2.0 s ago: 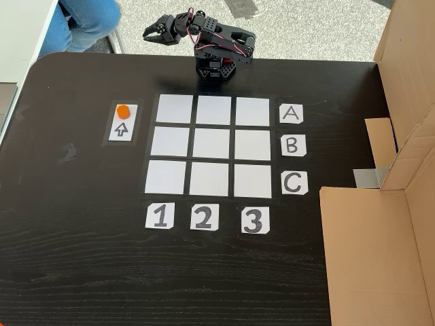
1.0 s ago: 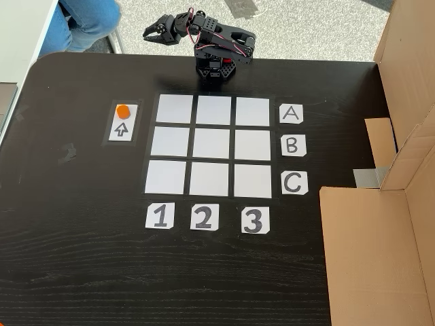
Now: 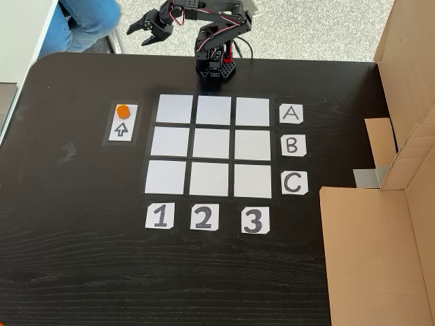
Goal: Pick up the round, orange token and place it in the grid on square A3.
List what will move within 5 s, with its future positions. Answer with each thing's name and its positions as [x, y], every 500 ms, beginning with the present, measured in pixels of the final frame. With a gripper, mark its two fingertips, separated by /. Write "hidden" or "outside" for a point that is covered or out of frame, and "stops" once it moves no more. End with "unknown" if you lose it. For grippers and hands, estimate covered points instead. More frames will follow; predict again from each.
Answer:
round orange token: [123, 111] [123, 111] [123, 111] [123, 111] [123, 111] [123, 111] [123, 111] [123, 111] [122, 110] [126, 104] [151, 93]
gripper: [140, 46]/[128, 37] [140, 51]/[120, 44] [130, 58]/[106, 54] [117, 62]/[92, 59] [122, 80]/[99, 87] [128, 93]/[111, 108] [125, 100]/[110, 117] [127, 106]/[113, 124] [126, 109]/[122, 115] [124, 103]/[120, 110] [149, 88]/[151, 95]

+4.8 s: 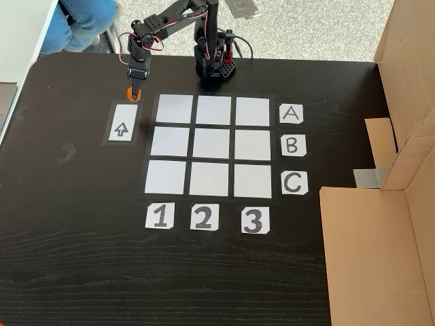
round orange token: [133, 94] [178, 93] [215, 92] [245, 94] [248, 102] [246, 105] stops
gripper: [134, 93]/[133, 99] [176, 91]/[181, 97] [214, 97]/[223, 99] [241, 93]/[251, 93] [242, 103]/[251, 103] [239, 105]/[249, 107] [240, 106]/[259, 109] [236, 101]/[272, 108] [186, 86]/[200, 79] [125, 32]/[125, 31] [138, 34]/[138, 34]

